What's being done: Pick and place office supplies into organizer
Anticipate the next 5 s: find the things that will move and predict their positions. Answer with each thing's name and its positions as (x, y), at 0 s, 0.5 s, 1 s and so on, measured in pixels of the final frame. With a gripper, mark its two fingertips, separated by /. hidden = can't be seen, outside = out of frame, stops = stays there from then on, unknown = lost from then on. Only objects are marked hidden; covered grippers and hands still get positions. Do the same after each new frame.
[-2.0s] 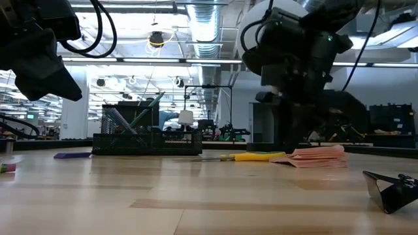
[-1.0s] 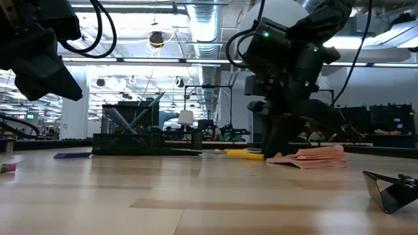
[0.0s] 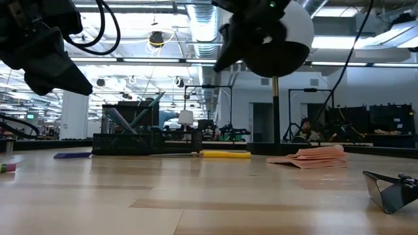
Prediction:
yellow-handled scissors: (209, 154) (209, 154) (209, 154) (209, 154) (209, 154) (207, 152) (205, 150) (202, 149) (200, 148) (194, 143) (193, 114)
robot's left gripper: (91, 91)/(90, 88) (88, 92)/(88, 90) (88, 92)/(88, 90) (88, 93)/(87, 90) (88, 93)/(87, 91) (108, 76)/(108, 73) (149, 112)/(152, 106) (177, 141)/(185, 133) (178, 149)/(186, 142) (179, 150)/(185, 144) (183, 145)/(184, 144)
robot's right gripper: (215, 71)/(215, 71) (236, 105)/(232, 104) (241, 123)/(235, 122) (239, 156)/(235, 153) (240, 171)/(237, 169) (237, 166)/(237, 165) (231, 160)/(231, 160) (227, 157)/(227, 156) (226, 156)/(226, 156) (217, 150)/(216, 150) (215, 146)/(215, 145)

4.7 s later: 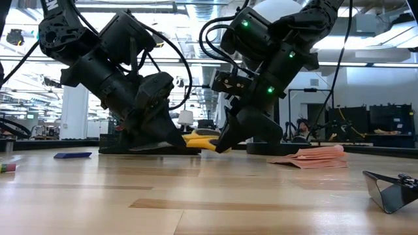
yellow-handled scissors: (191, 141) (195, 95) (199, 50) (156, 15) (143, 9) (137, 9) (138, 16) (151, 39) (162, 82) (158, 96) (153, 97)
robot's left gripper: (181, 148)/(184, 145) (183, 143)/(184, 143) (190, 62)/(191, 61) (146, 11)/(146, 10) (145, 20)/(145, 19) (146, 22)/(146, 21) (137, 19)/(137, 18) (153, 45)/(154, 45) (162, 94)/(162, 94) (154, 107)/(155, 107) (139, 113)/(139, 113)
robot's right gripper: (216, 150)/(216, 149) (218, 128)/(218, 128) outside outside (171, 7)/(173, 12) outside/(164, 5) outside outside outside outside outside

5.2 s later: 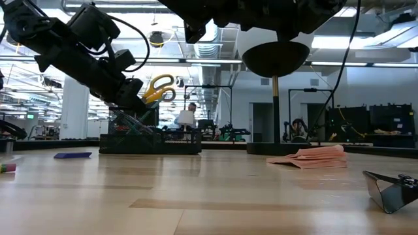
yellow-handled scissors: (151, 97) (152, 97) (152, 97) (151, 98) (149, 100) (147, 101) (144, 107) stops
robot's left gripper: (139, 113)/(140, 114) (142, 113)/(143, 113) (144, 111)/(145, 111) (145, 111)/(146, 111) (145, 112)/(146, 112) (144, 111)/(146, 112) (141, 89)/(143, 89) (128, 68)/(129, 66) (105, 94)/(104, 91) (57, 125)/(55, 122) (20, 147)/(10, 144)
robot's right gripper: outside (160, 40)/(163, 46) (171, 99)/(171, 99) (169, 107)/(169, 107) (168, 95)/(168, 95) (168, 95)/(168, 95) (166, 91)/(166, 91) (123, 46)/(123, 46) (112, 60)/(112, 60) (171, 16)/(171, 16) (177, 7)/(177, 7)

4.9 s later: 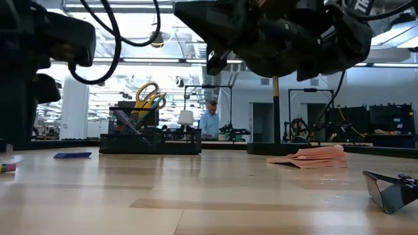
yellow pencil: (7, 168) (7, 168) hidden hidden hidden hidden hidden hidden (18, 155) (20, 159) (19, 161)
robot's left gripper: (19, 147)/(12, 144) (17, 155)/(2, 152) (17, 177)/(1, 180) (31, 155)/(21, 159) outside outside outside outside (38, 151)/(38, 151) (94, 87)/(95, 87) (6, 152)/(5, 155)
robot's right gripper: (177, 9)/(177, 9) (179, 1)/(179, 1) (179, 3)/(179, 3) (177, 8)/(177, 8) (177, 13)/(177, 13) (176, 21)/(176, 21) (176, 23)/(176, 23) (172, 13)/(172, 13) (169, 7)/(169, 7) outside outside

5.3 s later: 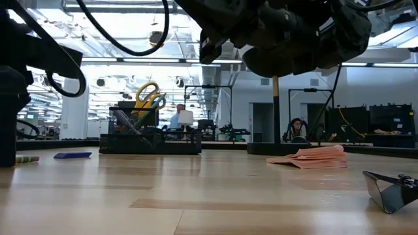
yellow pencil: (16, 160) (17, 161) (17, 161) (18, 161) (22, 156) (34, 122) (67, 77) (86, 63) (87, 66) (89, 60) (76, 37)
robot's left gripper: (17, 158)/(16, 169) (1, 154)/(7, 158) outside outside (5, 176)/(5, 176) (48, 126)/(48, 126) (125, 42)/(125, 41) (111, 52)/(111, 52) (115, 55)/(115, 55) (121, 50)/(122, 50) (123, 25)/(123, 25)
robot's right gripper: outside outside outside (170, 5)/(170, 5) (169, 9)/(169, 9) (163, 22)/(162, 26) (154, 4)/(154, 13) (155, 17)/(155, 24) (164, 35)/(166, 40) (169, 34)/(169, 40) (154, 16)/(156, 24)

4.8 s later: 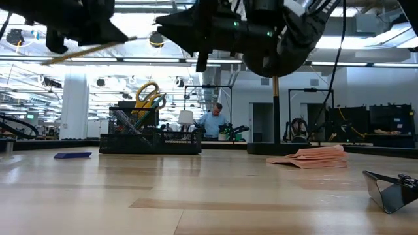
yellow pencil: (89, 51) (56, 17) (18, 1) (23, 1) (58, 4) (73, 8) (91, 12) (125, 29) (139, 57) (143, 71) (147, 79)
robot's left gripper: (125, 40)/(126, 40) (123, 7)/(123, 7) outside outside outside outside outside (156, 9)/(157, 8) (161, 31)/(162, 31) (159, 53)/(159, 53) (155, 65)/(156, 66)
robot's right gripper: (157, 20)/(158, 27) outside outside outside outside outside outside outside (159, 10)/(160, 11) (155, 31)/(155, 32) (155, 37)/(156, 37)

